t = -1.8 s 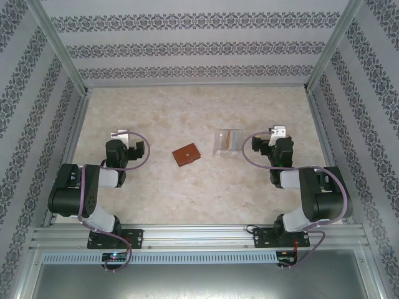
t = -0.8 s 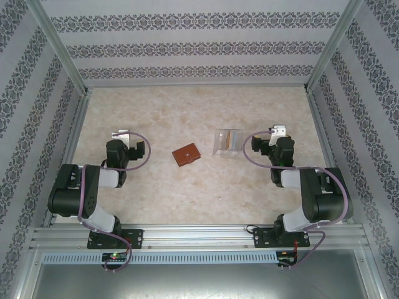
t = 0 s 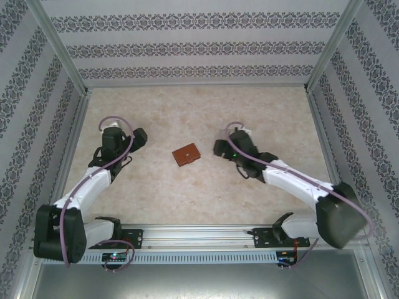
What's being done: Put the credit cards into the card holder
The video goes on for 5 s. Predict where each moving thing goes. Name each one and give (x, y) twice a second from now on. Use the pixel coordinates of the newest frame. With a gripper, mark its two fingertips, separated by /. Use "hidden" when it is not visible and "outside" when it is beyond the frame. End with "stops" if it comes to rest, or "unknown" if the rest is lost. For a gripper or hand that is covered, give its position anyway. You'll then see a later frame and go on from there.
brown leather card holder: (186, 154) (186, 154) (186, 154) (186, 154) (186, 154) (186, 154) (186, 154) (186, 154) (193, 159) stops
clear plastic stand with cards: (228, 141) (228, 141) (229, 141) (229, 141) (229, 141) (229, 141) (226, 132) stops
robot's left gripper: (124, 142)/(142, 133) (152, 147)/(169, 143) (157, 151)/(173, 146) (159, 150)/(175, 145) (157, 150)/(173, 146) (160, 148)/(176, 144) (160, 150)/(176, 145) (172, 148)/(184, 145) (183, 166)/(194, 163) (179, 163)/(187, 160) (185, 164)/(189, 162)
robot's right gripper: (220, 144)/(238, 149) (198, 151)/(212, 159) (220, 145)/(236, 153) (231, 139)/(251, 145) (245, 148)/(255, 151) (239, 156)/(247, 158) (236, 138)/(242, 141) (230, 150)/(238, 153) (215, 156)/(223, 160) (206, 157)/(213, 160) (199, 163)/(204, 165)

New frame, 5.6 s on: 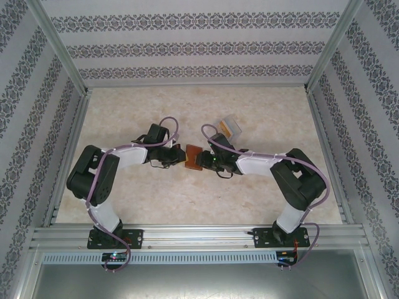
robot's left gripper: (187, 160)/(187, 160) (184, 155)/(184, 155) (184, 157)/(184, 157) (183, 158)/(183, 158) (177, 164)/(188, 160) (174, 164)/(187, 158) (173, 162)/(186, 155) (173, 162)/(184, 157) (171, 156)/(183, 150) (173, 159)/(181, 155) (172, 160)/(182, 154)
robot's right gripper: (198, 161)/(205, 163) (189, 153)/(197, 154) (193, 153)/(197, 153) (203, 155)/(203, 155) (208, 159)/(209, 159) (197, 150)/(197, 150) (195, 148)/(195, 148) (195, 149)/(196, 149) (193, 145)/(193, 145) (195, 147)/(195, 147) (203, 151)/(204, 151)

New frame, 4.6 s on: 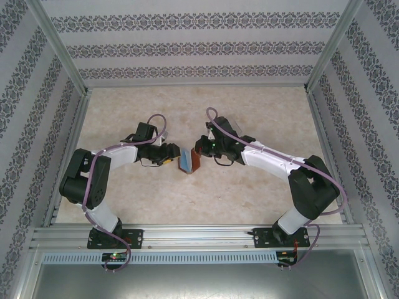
robot's right gripper: (196, 148)/(197, 148) (204, 151)/(204, 151) (204, 151)/(207, 152) (193, 153)/(202, 153) (185, 157)/(194, 158) (185, 161)/(194, 162) (185, 161)/(196, 162) (186, 160)/(197, 161) (186, 160)/(197, 161) (186, 160)/(197, 162) (191, 161)/(204, 162)

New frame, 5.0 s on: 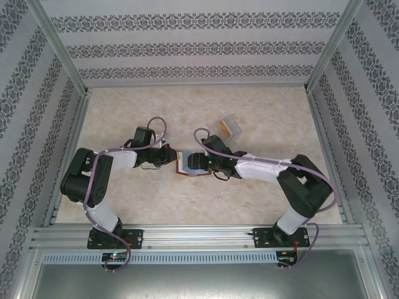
robot's left gripper: (179, 158)/(179, 157) (179, 158)/(179, 158) (179, 158)/(179, 158) (179, 157)/(179, 157) (175, 158)/(183, 152) (171, 158)/(180, 152) (169, 161)/(175, 159) stops
robot's right gripper: (191, 161)/(204, 162) (179, 160)/(194, 158) (186, 162)/(199, 161) (199, 162)/(212, 163) (186, 163)/(206, 162) (185, 169)/(205, 164) (187, 159)/(207, 156) (189, 164)/(200, 162) (189, 165)/(202, 164) (188, 167)/(200, 166) (191, 167)/(203, 166)

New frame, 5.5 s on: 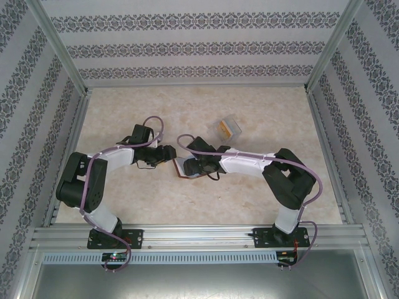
robot's left gripper: (167, 160)/(176, 157) (158, 160)/(170, 151) (163, 162)/(171, 157) (167, 167)/(176, 163) stops
robot's right gripper: (189, 169)/(203, 167) (179, 173)/(196, 167) (184, 166)/(202, 161) (193, 168)/(205, 167) stops

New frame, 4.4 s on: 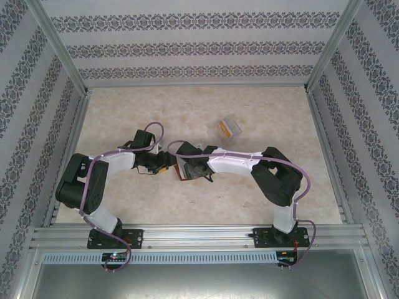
brown leather card holder: (190, 168) (190, 168) (190, 168) (190, 168) (189, 168) (187, 167) (185, 167) (181, 166) (178, 165) (175, 165) (175, 164)
robot's right gripper: (193, 171)/(208, 167) (192, 171)/(207, 167) (192, 171)/(207, 168) (194, 169)/(207, 167) (193, 167)/(207, 166) (191, 167)/(203, 166) (188, 166)/(196, 165) (185, 166)/(190, 166) (178, 166)/(184, 166) (172, 165)/(178, 165) (170, 164)/(177, 165)

